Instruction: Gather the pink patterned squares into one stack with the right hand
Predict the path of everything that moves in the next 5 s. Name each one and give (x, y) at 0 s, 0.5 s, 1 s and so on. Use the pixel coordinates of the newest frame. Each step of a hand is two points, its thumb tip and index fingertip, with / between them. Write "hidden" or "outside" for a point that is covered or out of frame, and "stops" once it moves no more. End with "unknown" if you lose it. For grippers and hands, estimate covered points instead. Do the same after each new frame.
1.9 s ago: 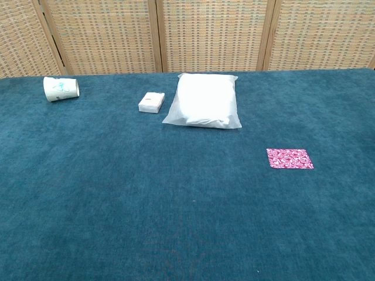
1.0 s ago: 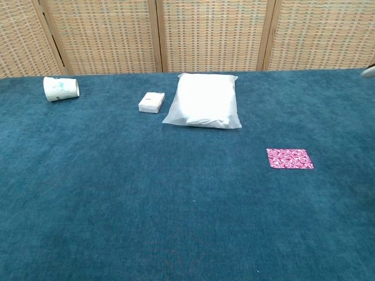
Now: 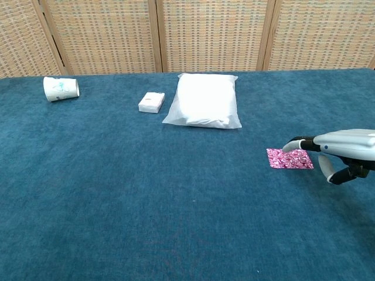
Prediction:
pink patterned card: (289, 159) (289, 159) (287, 190) (287, 203) (287, 207) stops
pink patterned card: (289, 159) (289, 159) (289, 164) (289, 165) (290, 166) (306, 175) (333, 186) (342, 189) stops
right robot hand: (321, 157)/(283, 151) (328, 166)/(291, 162) (336, 199)/(289, 194) (328, 175)/(280, 169) (318, 169)/(274, 163) (330, 187)/(287, 181) (360, 187)/(310, 177) (351, 169)/(311, 136) (311, 158)/(292, 124) (289, 160)/(280, 134) (286, 166)/(278, 140)

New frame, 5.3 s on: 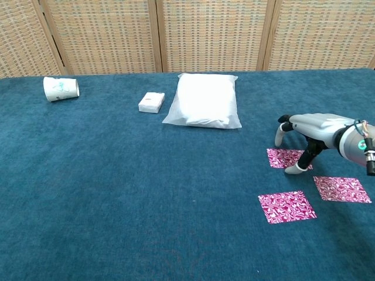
pink patterned card: (289, 159) (289, 159) (289, 159) (289, 159) (289, 157) (287, 161) (288, 171) (294, 198) (289, 205) stops
right robot hand: (285, 171)/(277, 145) (284, 171)/(277, 148) (285, 169)/(277, 148) (285, 168)/(278, 148) (285, 166)/(278, 146) (285, 171)/(276, 149) (288, 183)/(275, 158) (296, 212)/(280, 184) (290, 220)/(275, 192) (290, 222)/(275, 194) (290, 219)/(271, 187)

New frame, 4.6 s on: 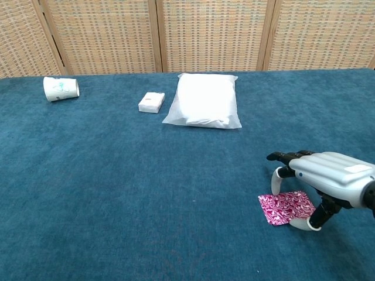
pink patterned card: hidden (342, 189) (342, 189) (342, 189) (342, 189) (342, 189) (342, 189) (341, 189) (340, 188) (337, 187) (330, 183)
right robot hand: (290, 222)/(275, 194) (291, 218)/(270, 185) (303, 191)/(284, 157) (324, 195)/(307, 161) (334, 202)/(321, 173) (337, 201)/(323, 173) (339, 201)/(325, 174) (339, 202)/(326, 175) (339, 202)/(325, 175) (336, 200)/(323, 173) (330, 196)/(317, 169)

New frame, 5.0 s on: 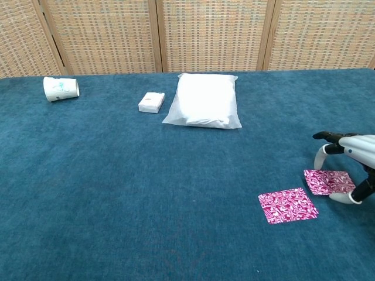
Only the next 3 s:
pink patterned card: (330, 183) (313, 192) (299, 201) (296, 204) (292, 202) stops
right robot hand: (330, 196)/(317, 169) (313, 206)/(298, 178) (299, 215)/(283, 186) (297, 219)/(282, 190) (294, 218)/(279, 189) (295, 217)/(278, 186) (315, 179)/(296, 136)

